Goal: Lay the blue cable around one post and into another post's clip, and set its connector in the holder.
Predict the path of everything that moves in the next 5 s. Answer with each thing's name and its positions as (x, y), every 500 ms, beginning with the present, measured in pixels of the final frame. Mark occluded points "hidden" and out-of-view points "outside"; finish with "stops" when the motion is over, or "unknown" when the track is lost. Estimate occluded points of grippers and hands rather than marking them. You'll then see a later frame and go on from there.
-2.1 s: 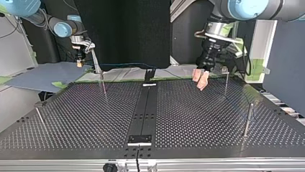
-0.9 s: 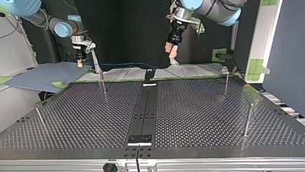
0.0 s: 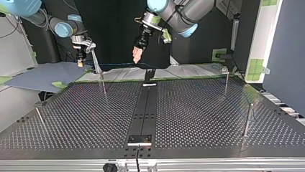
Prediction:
robot's left gripper: (137, 53) (121, 48) (122, 56) (111, 53) (114, 53) (116, 53) (124, 48) (118, 51) (111, 53) (112, 55) (111, 61)

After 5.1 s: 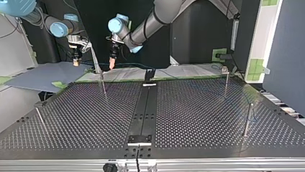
blue cable: (190, 83) (189, 83) (188, 83) (187, 84) (186, 84) (185, 85) (185, 86) (185, 86) (185, 87) (184, 89) (183, 91)
robot's left gripper: (112, 62) (114, 68) (119, 69) (118, 67) (115, 72) (117, 74) (116, 74) (117, 76) (117, 78) (118, 79) (119, 81)
robot's right gripper: (78, 63) (78, 63) (75, 63) (71, 64) (70, 66) (69, 67) (70, 67) (69, 67) (68, 69) (66, 71) (64, 75)

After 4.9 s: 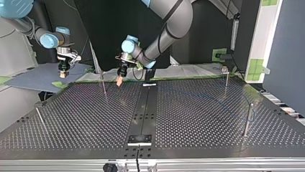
robot's left gripper: (120, 80) (120, 82) (122, 82) (121, 78) (122, 73) (117, 73) (118, 70) (117, 70) stops

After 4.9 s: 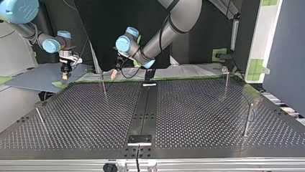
robot's left gripper: (115, 72) (119, 72) (114, 71) (117, 70) (119, 65) (137, 71) (153, 77) (177, 77) (202, 71) (219, 79) (229, 91)

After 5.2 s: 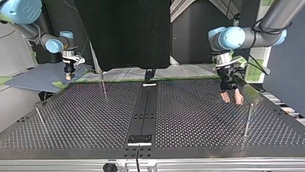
blue cable: (183, 88) (183, 88) (183, 88) (183, 88) (183, 88) (183, 88) (183, 88) (183, 88) (182, 88) (179, 89) (173, 91)
robot's left gripper: (231, 96) (241, 96) (245, 98) (248, 100) (245, 105) (249, 110) (243, 109) stops
robot's right gripper: (71, 76) (71, 76) (71, 76) (71, 76) (72, 77) (72, 77) (72, 77) (70, 77) (68, 76) (63, 80) (58, 88)

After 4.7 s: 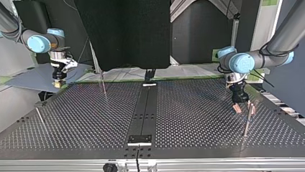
blue cable: (177, 89) (171, 91) (164, 94) (163, 93) stops
robot's right gripper: (60, 84) (52, 92) (36, 96) (37, 92) (37, 97) (39, 97) (39, 95) (39, 95) (37, 98) (38, 99) (41, 98)

